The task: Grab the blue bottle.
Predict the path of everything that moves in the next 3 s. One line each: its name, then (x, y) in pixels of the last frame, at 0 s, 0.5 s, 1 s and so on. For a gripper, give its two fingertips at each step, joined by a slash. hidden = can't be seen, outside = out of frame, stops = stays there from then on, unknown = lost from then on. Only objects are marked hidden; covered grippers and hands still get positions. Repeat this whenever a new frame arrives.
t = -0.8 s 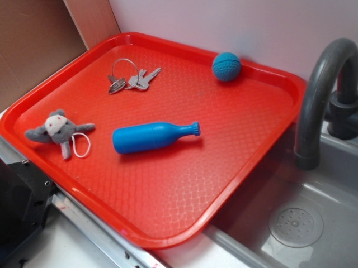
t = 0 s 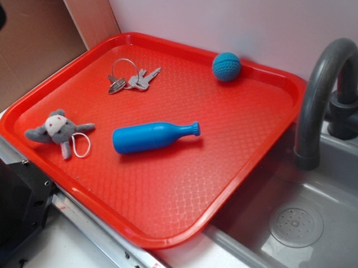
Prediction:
blue plastic bottle: (152, 137) (152, 137) (152, 137) (144, 129) (130, 116) (117, 102) (109, 94)
robot's right gripper: outside/(11, 22) (82, 20)/(83, 53) (152, 85)/(149, 114) (168, 123)/(164, 154) (160, 138)/(157, 166) (150, 134)/(151, 159) (75, 63)/(97, 82)

